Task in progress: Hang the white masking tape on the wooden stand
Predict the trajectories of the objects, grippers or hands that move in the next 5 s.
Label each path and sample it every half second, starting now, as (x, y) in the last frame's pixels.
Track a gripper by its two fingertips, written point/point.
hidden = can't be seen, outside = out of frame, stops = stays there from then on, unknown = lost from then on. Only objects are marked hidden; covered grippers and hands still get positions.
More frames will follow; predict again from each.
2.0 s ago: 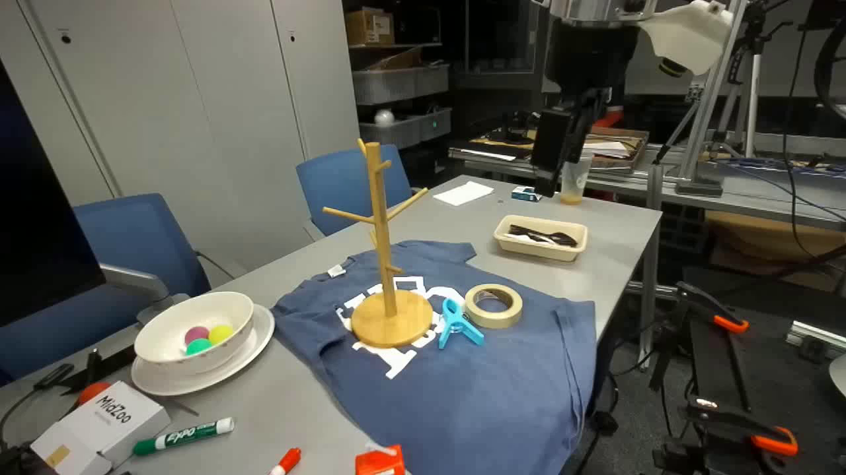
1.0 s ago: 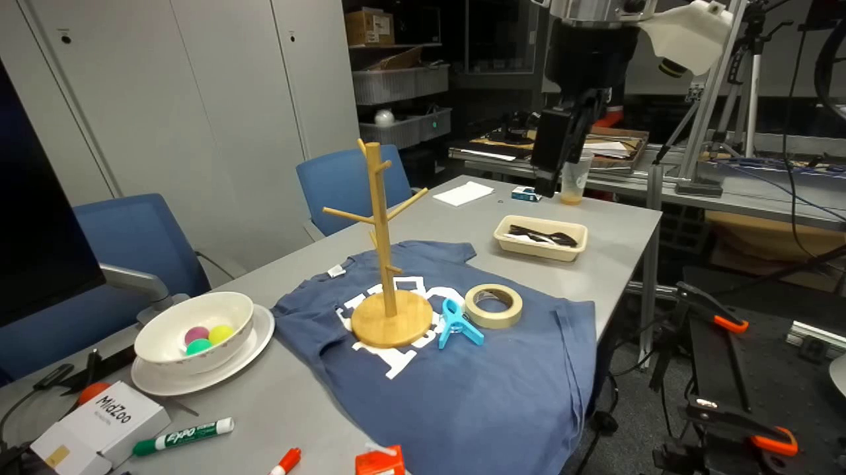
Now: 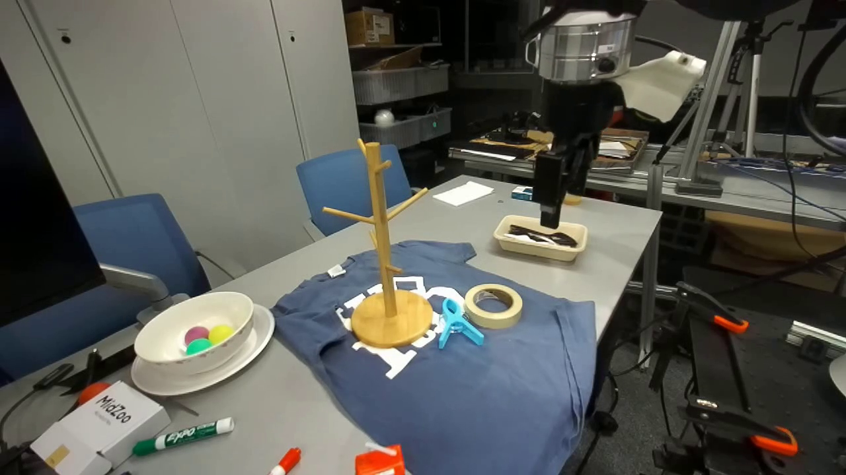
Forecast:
gripper: (573, 193)/(549, 223) (578, 213)/(550, 241) (579, 217)/(551, 245) (571, 240)/(536, 263) (564, 251)/(529, 271) (539, 239)/(503, 258) (536, 239)/(500, 257) (541, 258)/(504, 275) (553, 285)/(515, 299) (545, 284)/(506, 295) (541, 285)/(506, 296)

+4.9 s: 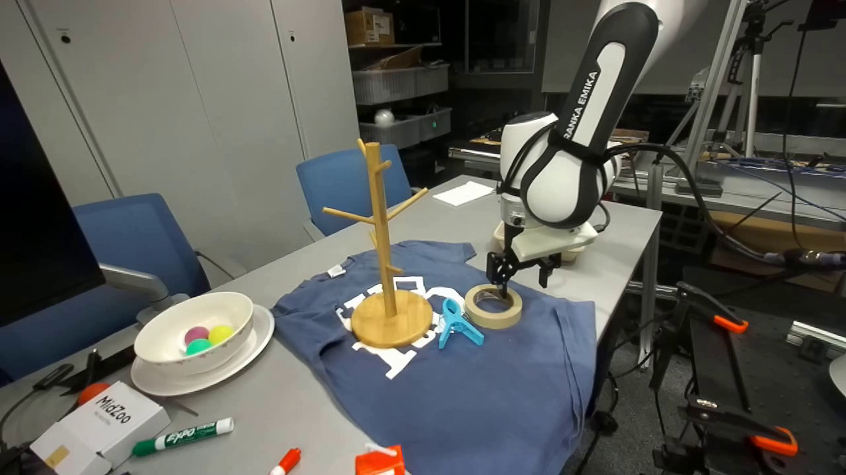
white masking tape roll: (493, 306) (493, 306) (496, 304) (496, 295) (493, 272) (491, 241) (490, 209) (479, 177) (466, 144) (447, 108) (425, 100)
gripper: (541, 284)/(505, 294) (539, 290)/(507, 300) (523, 296)/(513, 299) (522, 291)/(513, 294) (513, 266)/(505, 269) (512, 239)/(504, 241) (513, 202)/(505, 205) (501, 164)/(493, 167) (487, 136)/(479, 139) (470, 103)/(461, 105) (447, 98)/(438, 98)

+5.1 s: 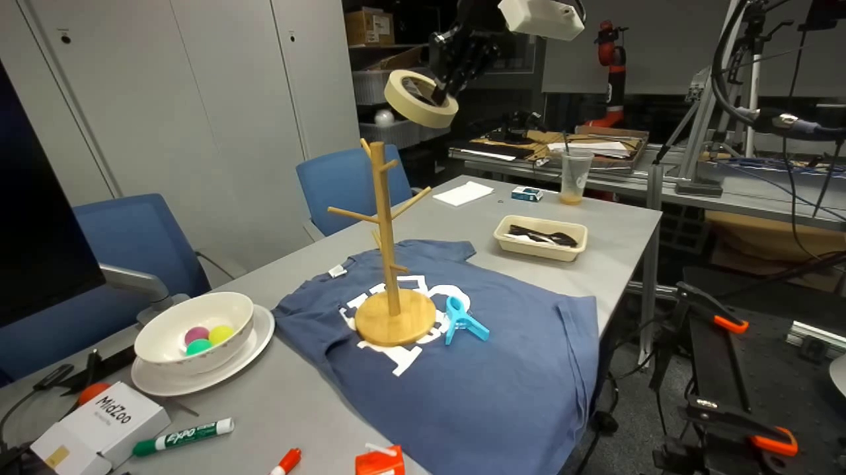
white masking tape roll: (422, 99) (413, 118) (405, 134) (404, 162) (403, 177) (394, 183) (385, 189) stops
gripper: (446, 100)/(437, 100) (438, 119)/(429, 119) (431, 137)/(422, 137) (434, 171)/(426, 172) (428, 177)/(419, 178) (437, 181)/(416, 183) (450, 180)/(414, 184) (466, 179)/(435, 189) (473, 139)/(446, 151) (477, 101)/(450, 109) (495, 70)/(467, 74)

